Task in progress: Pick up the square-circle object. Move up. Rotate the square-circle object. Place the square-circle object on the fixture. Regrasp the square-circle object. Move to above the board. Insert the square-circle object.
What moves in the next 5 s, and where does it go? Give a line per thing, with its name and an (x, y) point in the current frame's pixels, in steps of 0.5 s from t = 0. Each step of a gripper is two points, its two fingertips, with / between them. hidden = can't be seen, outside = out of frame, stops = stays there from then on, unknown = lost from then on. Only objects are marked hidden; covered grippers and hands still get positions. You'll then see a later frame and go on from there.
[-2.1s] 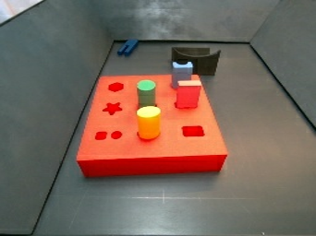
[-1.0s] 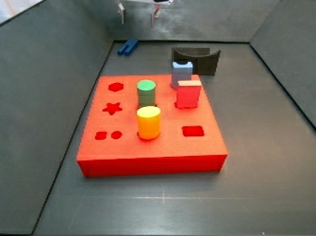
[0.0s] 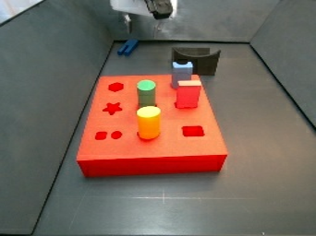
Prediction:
dark blue two-pronged square-circle peg: (128, 47) (128, 47) (128, 47) (128, 47) (128, 47) (129, 47) (130, 48) (129, 41) (131, 35) (138, 31) (138, 29)
gripper: (155, 38)/(132, 34) (157, 48)/(135, 43) (148, 46)/(126, 42) (142, 49)/(121, 46) (138, 49)/(125, 47) (137, 50)/(127, 48) (138, 49)/(128, 47) (138, 42)/(128, 41) (138, 36)/(128, 35) (148, 34)/(137, 33) (148, 30)/(137, 29)

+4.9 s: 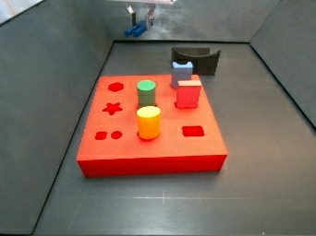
dark blue two-pronged square-circle peg: (138, 29) (139, 29) (138, 29) (138, 28) (137, 28) (139, 28) (140, 27) (141, 27) (141, 28) (140, 33) (141, 44)
gripper: (148, 30)/(137, 29) (147, 31)/(138, 28) (145, 31)/(140, 28) (143, 32)/(142, 28) (141, 32)/(144, 28) (139, 32)/(146, 28) (137, 31)/(147, 28) (136, 31)/(148, 29) (136, 30)/(149, 29) (135, 36)/(148, 36) (136, 48)/(148, 48)

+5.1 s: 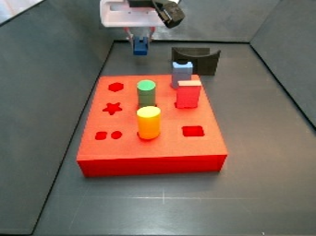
dark blue two-pronged square-circle peg: (141, 46) (141, 52) (141, 56) stops
gripper: (136, 49)/(148, 49) (136, 55)/(148, 55) (137, 59)/(148, 59) (130, 53)/(156, 52) (129, 39)/(157, 38) (128, 34)/(156, 31) (130, 38)/(154, 32) (133, 39)/(151, 31) (137, 40)/(146, 30) (142, 40)/(142, 30) (147, 40)/(137, 31)

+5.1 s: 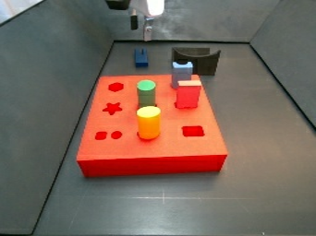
dark blue two-pronged square-circle peg: (141, 58) (141, 58) (141, 58) (141, 58) (141, 58) (141, 58) (141, 58) (141, 54) (141, 43) (141, 30) (140, 15)
gripper: (148, 40)/(136, 31) (152, 38)/(133, 32) (155, 37)/(130, 33) (156, 35)/(128, 35) (155, 41)/(128, 41) (155, 52)/(129, 52) (155, 60)/(129, 59) (149, 59)/(137, 59) (149, 46)/(137, 46) (149, 33)/(137, 33) (149, 19)/(136, 19)

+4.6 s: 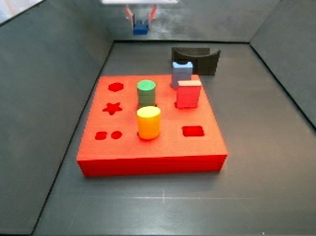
dark blue two-pronged square-circle peg: (141, 28) (139, 12) (141, 4) (157, 9) (173, 14) (184, 11) (194, 7) (199, 4) (198, 12) (197, 30) (196, 51)
gripper: (149, 30)/(137, 30) (149, 16)/(136, 16) (150, 2)/(135, 3) (165, 11)/(151, 12) (182, 17)/(166, 18) (195, 16)/(180, 17) (205, 6)/(190, 8) (209, 6)/(193, 7) (209, 10)/(193, 10) (205, 34)/(191, 34) (204, 56)/(191, 56)

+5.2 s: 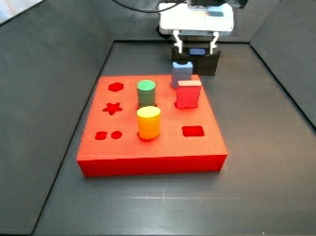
gripper: (209, 58)/(185, 57) (216, 42)/(186, 42) (220, 20)/(188, 20) (227, 5)/(191, 3) (227, 2)/outside (225, 2)/outside outside outside outside (217, 3)/(184, 1) (212, 28)/(181, 27)

